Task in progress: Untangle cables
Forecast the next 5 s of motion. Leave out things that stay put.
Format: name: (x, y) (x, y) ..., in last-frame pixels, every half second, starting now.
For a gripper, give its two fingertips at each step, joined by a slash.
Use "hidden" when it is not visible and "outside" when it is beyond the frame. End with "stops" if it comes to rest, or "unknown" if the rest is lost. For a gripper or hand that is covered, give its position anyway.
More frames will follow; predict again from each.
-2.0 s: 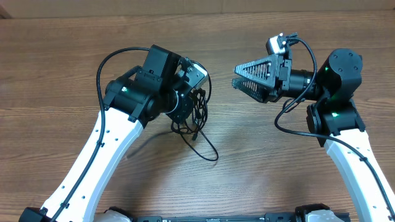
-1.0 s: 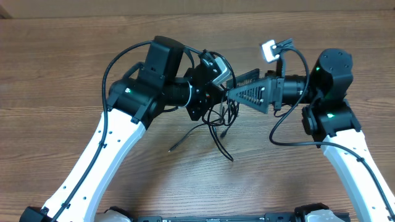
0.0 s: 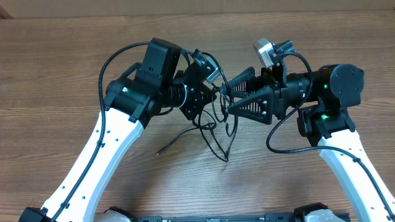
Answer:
black cable with silver plugs: (221, 128) (220, 128) (217, 129) (210, 128) (202, 130) (205, 128) (209, 128) (204, 131) (210, 133) stops
black USB cable: (202, 121) (202, 122) (202, 124) (197, 122) (189, 123) (189, 123) (191, 123) (183, 127) (191, 126) (195, 124) (199, 121)
short thin black cable: (222, 110) (222, 110) (221, 112) (213, 110) (202, 114) (205, 114) (207, 115) (196, 119) (207, 119) (209, 118) (211, 116)
robot's left gripper: (214, 98)/(214, 98) (217, 105)/(217, 105) (212, 101)/(212, 101) (198, 96)/(198, 96) (189, 104)/(189, 104) (195, 100)/(195, 100) (197, 103)/(198, 103) (184, 103)/(184, 103) (197, 109)/(197, 109) (199, 119)/(199, 120) (208, 106)/(208, 106)
robot's right gripper: (229, 107)/(221, 90) (229, 98)/(221, 85) (229, 89)/(222, 82) (230, 83)/(223, 78) (244, 71)/(238, 68) (234, 78)/(236, 80) (217, 90)/(224, 86) (217, 91)/(226, 87) (223, 89)/(231, 86) (235, 88)/(247, 88) (224, 107)/(232, 106)

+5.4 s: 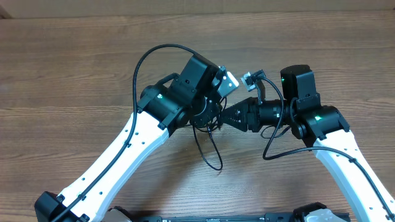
black cable with silver plugs: (210, 131) (212, 130) (214, 128) (216, 128) (218, 128) (213, 125) (209, 116) (224, 110) (239, 107) (248, 110) (254, 116)
black USB cable: (202, 118) (202, 118) (202, 117) (204, 118) (206, 118) (198, 119) (191, 122) (196, 120) (215, 111) (220, 109) (212, 109)
short thin black cable: (213, 115) (215, 112) (218, 108) (220, 110) (223, 114) (213, 111) (203, 109) (209, 109) (225, 105) (233, 104) (236, 107)
robot's left gripper: (210, 100)/(210, 100) (207, 96)/(208, 96) (217, 102)/(217, 102) (218, 105)/(219, 105) (221, 107)/(221, 107) (210, 101)/(210, 101) (187, 95)/(188, 95) (198, 94)/(198, 94) (219, 90)/(219, 90) (225, 91)/(224, 91) (225, 90)/(225, 90)
robot's right gripper: (218, 117)/(223, 114) (216, 120)/(220, 112) (218, 108)/(218, 108) (215, 118)/(218, 108) (216, 114)/(217, 109) (217, 112)/(217, 112) (248, 101)/(248, 101) (284, 93)/(284, 93) (293, 94)/(293, 94) (294, 104)/(294, 104) (294, 113)/(294, 114)

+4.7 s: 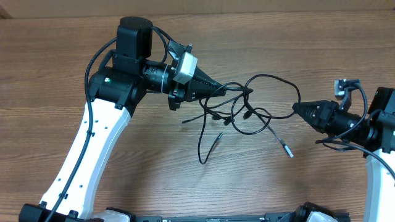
black cable with silver plugs: (250, 112) (256, 118) (243, 127) (228, 129) (235, 138) (241, 148) (243, 145) (248, 143) (256, 142) (264, 147) (253, 148)
black USB cable: (219, 110) (207, 108) (209, 113) (213, 118) (222, 125) (228, 133) (225, 133) (230, 140) (236, 143) (239, 148) (229, 144)
short thin black cable: (233, 105) (238, 108) (233, 114) (226, 118) (236, 126) (242, 135) (241, 135) (247, 139) (253, 140) (255, 146) (246, 142)
robot's left gripper: (225, 91)/(225, 91) (225, 90)/(225, 91) (225, 91)/(225, 92) (224, 92)/(224, 92) (235, 103)/(235, 103) (241, 109)/(241, 110) (249, 117)/(249, 117) (256, 127)/(256, 127) (264, 142)/(264, 142) (264, 143)/(264, 144) (256, 127)/(256, 128)
robot's right gripper: (294, 108)/(294, 108) (298, 120)/(298, 120) (296, 117)/(309, 128) (283, 108)/(297, 109) (271, 117)/(279, 95) (256, 119)/(257, 112) (256, 110)/(256, 110) (258, 96)/(258, 96) (268, 77)/(268, 77) (293, 89)/(293, 89) (286, 95)/(310, 112)

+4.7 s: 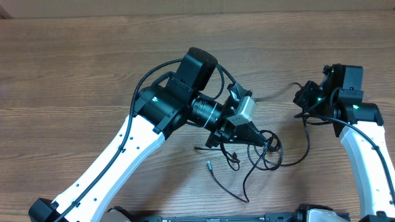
black cable with silver plugs: (267, 151) (244, 146) (225, 142) (229, 142) (234, 137) (240, 136) (246, 141) (254, 159) (259, 181) (250, 175) (239, 168)
black USB cable: (239, 151) (222, 140) (209, 131) (212, 130) (215, 129) (222, 135) (230, 141) (239, 153) (243, 164) (232, 160) (222, 152)
short thin black cable: (256, 151) (240, 136) (227, 125) (231, 123) (237, 122) (246, 129) (254, 137) (261, 155) (266, 173) (256, 161) (244, 147)
robot's left gripper: (264, 144)/(264, 144) (243, 106)/(243, 106) (232, 94)/(232, 94) (241, 94)/(241, 94) (236, 98)/(236, 98) (254, 117)/(254, 117) (266, 133)/(266, 133) (270, 150)/(270, 150) (274, 164)/(274, 164) (272, 157)/(272, 157) (244, 113)/(244, 113)
robot's right gripper: (297, 95)/(298, 96) (275, 98)/(298, 113) (254, 104)/(261, 104) (240, 113)/(240, 113) (248, 90)/(248, 90) (254, 75)/(254, 75) (262, 70)/(262, 70) (273, 77)/(273, 77) (284, 79)/(284, 80) (275, 85)/(287, 95) (256, 92)/(266, 98)

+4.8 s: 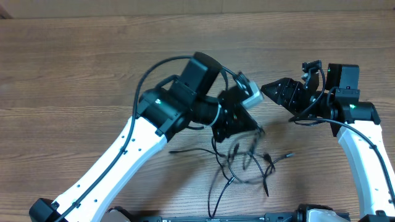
black cable with silver plugs: (244, 171) (233, 163) (226, 156) (225, 154) (223, 154) (222, 153) (215, 146) (194, 136) (188, 143) stops
black USB cable: (225, 157) (218, 143) (214, 132) (215, 129) (212, 130) (214, 128) (214, 116) (177, 99) (154, 116) (157, 115) (158, 115)
short thin black cable: (250, 154) (236, 136) (228, 123) (230, 119) (229, 117) (230, 121) (227, 112) (184, 86) (165, 105) (164, 108) (164, 109)
robot's left gripper: (255, 126)/(255, 126) (239, 108)/(239, 108) (241, 96)/(241, 96) (241, 95)/(241, 95) (237, 104)/(237, 104) (241, 100)/(241, 100) (231, 73)/(231, 74) (174, 26)/(174, 26) (96, 10)/(101, 10) (108, 59)/(125, 52) (118, 85)/(140, 78)
robot's right gripper: (262, 89)/(275, 98) (253, 95)/(257, 96) (245, 102)/(246, 101) (243, 101)/(243, 101) (247, 87)/(247, 87) (264, 78)/(271, 87) (248, 90)/(257, 94) (226, 109)/(245, 110) (234, 110)/(258, 115) (232, 110)/(256, 113) (216, 94)/(235, 106)

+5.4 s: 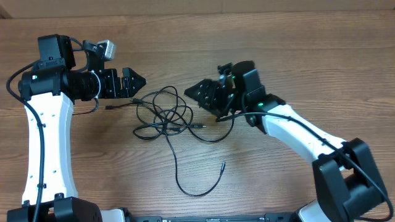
black USB cable: (158, 115) (158, 115) (158, 115) (158, 115) (159, 115) (165, 110) (186, 94) (190, 97) stops
short thin black cable: (164, 109) (164, 109) (164, 109) (164, 109) (164, 107) (175, 96) (231, 64) (302, 63) (353, 71) (365, 131) (368, 147)
robot's left gripper: (120, 84)/(145, 81) (112, 86)/(139, 84) (104, 88)/(133, 86) stops
robot's right gripper: (186, 94)/(198, 103) (180, 105)/(189, 113) (175, 110)/(184, 117) (174, 106)/(181, 112) (175, 108)/(175, 108) (177, 79)/(177, 79) (255, 14)/(255, 14) outside outside outside outside

